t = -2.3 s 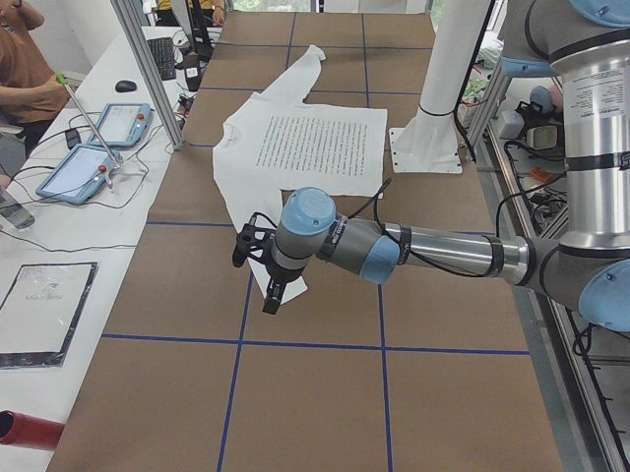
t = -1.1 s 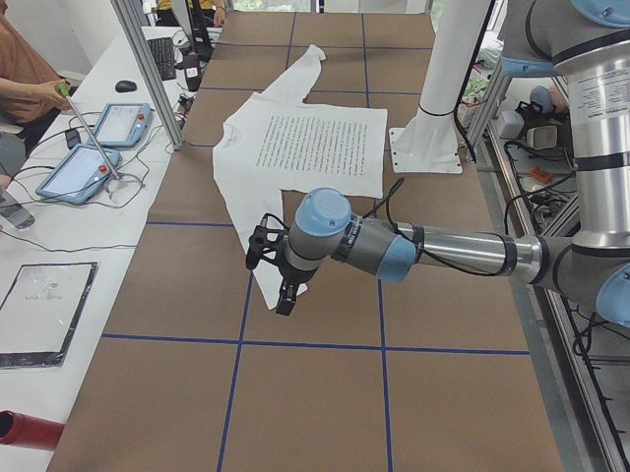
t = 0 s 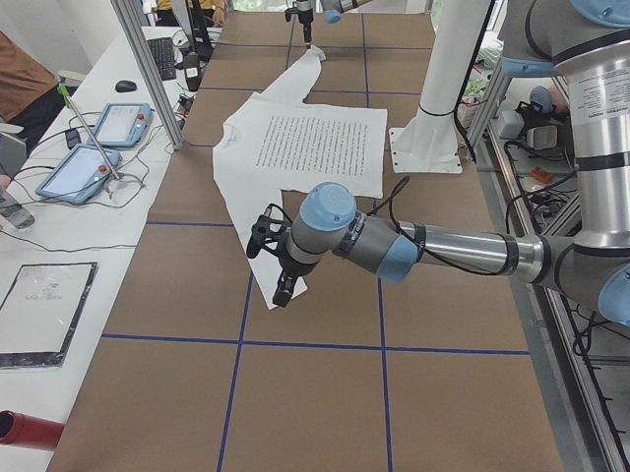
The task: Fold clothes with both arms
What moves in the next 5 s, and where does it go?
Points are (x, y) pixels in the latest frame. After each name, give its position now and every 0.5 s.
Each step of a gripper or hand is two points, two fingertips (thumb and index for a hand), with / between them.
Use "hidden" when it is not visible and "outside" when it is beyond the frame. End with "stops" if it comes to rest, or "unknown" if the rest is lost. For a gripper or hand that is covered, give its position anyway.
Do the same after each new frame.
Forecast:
robot's left gripper: (277, 299)/(288, 265) (278, 296)/(289, 262) (279, 294)/(290, 260) (280, 292)/(291, 259) (282, 288)/(294, 254) (290, 282)/(302, 249) (294, 284)/(305, 250) (297, 283)/(307, 249) (300, 294)/(309, 260) (287, 314)/(292, 282) (278, 316)/(282, 286)
robot's right gripper: (310, 49)/(311, 42) (311, 49)/(312, 48) (308, 45)/(308, 45) (292, 60)/(292, 60) (261, 94)/(262, 94) (254, 137)/(255, 137) (263, 154)/(263, 154) (263, 157)/(265, 157) (252, 150)/(267, 149) (256, 124)/(274, 125) (260, 113)/(277, 114)

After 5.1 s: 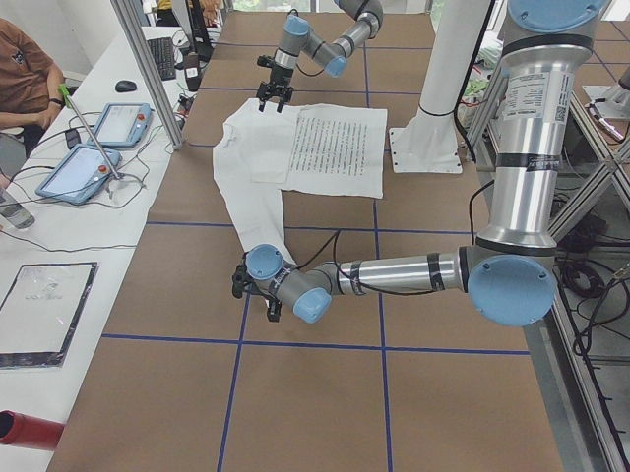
white long-sleeve shirt with printed text: (290, 167) (290, 167) (290, 167) (290, 166) (290, 166) (291, 162) (293, 156) (294, 152) (295, 150) stops
robot's left gripper: (277, 314)/(282, 285) (273, 313)/(278, 288) (271, 311)/(274, 292) (272, 311)/(275, 295) (271, 295)/(271, 295) (265, 236)/(265, 235) (275, 158)/(275, 157) (289, 105)/(289, 105) (292, 87)/(292, 87) (288, 88)/(288, 88) (293, 88)/(291, 79)
robot's right gripper: (261, 112)/(278, 113) (263, 111)/(279, 112) (263, 111)/(279, 112) (263, 111)/(279, 112) (263, 111)/(279, 112) (264, 97)/(278, 96) (271, 77)/(282, 74) (278, 68)/(288, 64) (285, 63)/(294, 59) stops

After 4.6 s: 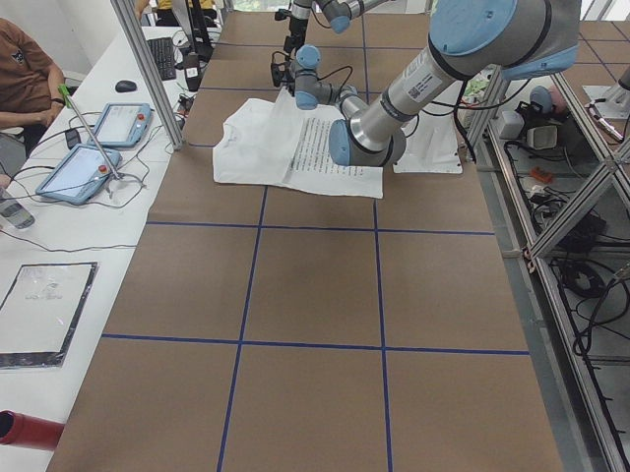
human hand on the left: (46, 115)/(50, 122) (45, 105)/(49, 111) (43, 96)/(48, 101) (42, 86)/(47, 90) (41, 97)/(47, 100) (40, 110)/(46, 114) (39, 116)/(46, 120) stops
robot's left gripper: (289, 88)/(288, 88) (293, 88)/(291, 76) (298, 95)/(295, 81) (297, 122)/(296, 108) (293, 129)/(292, 115) (293, 130)/(293, 116) (294, 130)/(293, 116) (294, 130)/(293, 116) (301, 141)/(299, 128) (344, 167)/(340, 154) (375, 183)/(369, 172)
robot's right gripper: (288, 61)/(297, 57) (289, 62)/(298, 58) (307, 84)/(317, 80) (351, 101)/(362, 95) (374, 110)/(385, 104) (377, 113)/(387, 107) (379, 114)/(388, 109) (382, 113)/(386, 111) (386, 111)/(387, 110) stops

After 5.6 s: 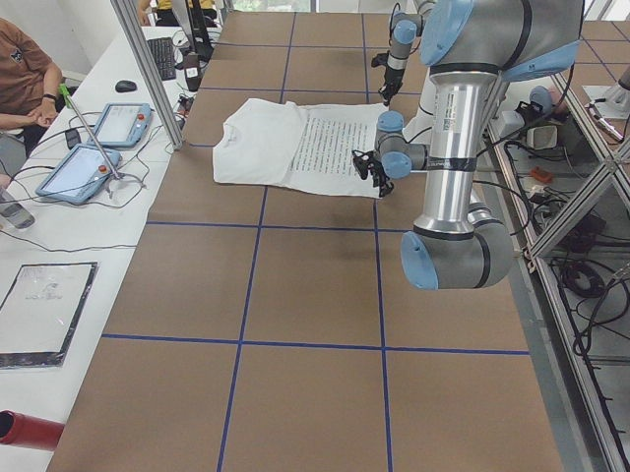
white long-sleeve shirt with printed text: (296, 147) (296, 147) (296, 147) (297, 146) (299, 145) (303, 145) (302, 146) (288, 147) (283, 147) (278, 146) (274, 146)
robot's left gripper: (381, 196)/(375, 186) (382, 199)/(376, 190) (382, 198)/(377, 191) (380, 192)/(380, 192) (393, 178)/(393, 177) (405, 168)/(405, 168) (368, 161)/(368, 161) (313, 160)/(313, 160) (277, 165)/(277, 165) (251, 176)/(251, 176) (241, 179)/(241, 179)
robot's right gripper: (386, 106)/(386, 106) (386, 106)/(386, 106) (387, 106)/(387, 106) (387, 106)/(387, 106) (387, 103)/(387, 103) (389, 98)/(389, 98) (362, 87)/(362, 87) (326, 84)/(327, 84) (288, 85)/(289, 85) (261, 91)/(261, 91) (255, 98)/(255, 98)

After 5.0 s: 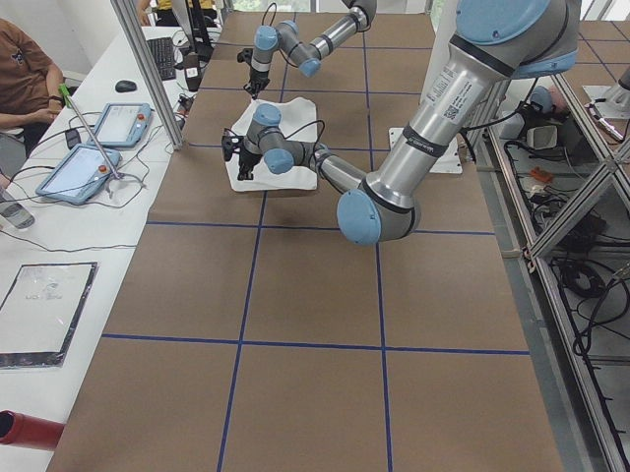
white long-sleeve shirt with printed text: (274, 146) (273, 146) (273, 146) (273, 146) (273, 146) (274, 145) (275, 145) (299, 137) (330, 127) (348, 122) (348, 122)
robot's left gripper: (241, 179)/(241, 179) (239, 182)/(239, 182) (236, 185)/(236, 175) (232, 180)/(232, 170) (233, 183)/(233, 172) (228, 184)/(228, 173) (223, 183)/(223, 173) (225, 176)/(225, 166) (247, 164)/(247, 153) (286, 155)/(284, 142) (334, 164)/(328, 151)
robot's right gripper: (255, 98)/(255, 98) (255, 100)/(256, 100) (254, 92)/(263, 89) (280, 87)/(294, 82) (293, 98)/(307, 93) (298, 104)/(309, 100) (306, 101)/(307, 101) (352, 93)/(352, 93) (403, 89)/(403, 89) (392, 92)/(398, 84) (311, 95)/(325, 88)

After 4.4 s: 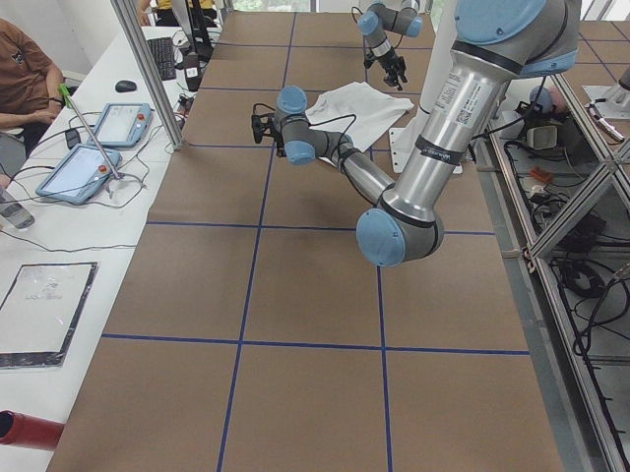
white long-sleeve shirt with printed text: (348, 122) (348, 122) (348, 122) (348, 122) (348, 122) (337, 128) (322, 135) (307, 142) (297, 146) stops
robot's left gripper: (277, 155)/(276, 142) (328, 163)/(322, 149) (351, 167)/(343, 155) (349, 168)/(342, 157) (346, 169)/(341, 161) (330, 167)/(329, 167) (284, 168)/(284, 167) (239, 163)/(239, 163) (239, 159)/(238, 149) (249, 161)/(249, 148) (250, 162)/(249, 149)
robot's right gripper: (402, 91)/(405, 85) (320, 96)/(333, 89) (297, 90)/(309, 84) (296, 89)/(309, 83) (296, 89)/(309, 83) (297, 89)/(309, 83) (298, 89)/(311, 83) (299, 91)/(312, 85) (308, 100)/(320, 94) (328, 118)/(341, 113) (341, 126)/(356, 122)

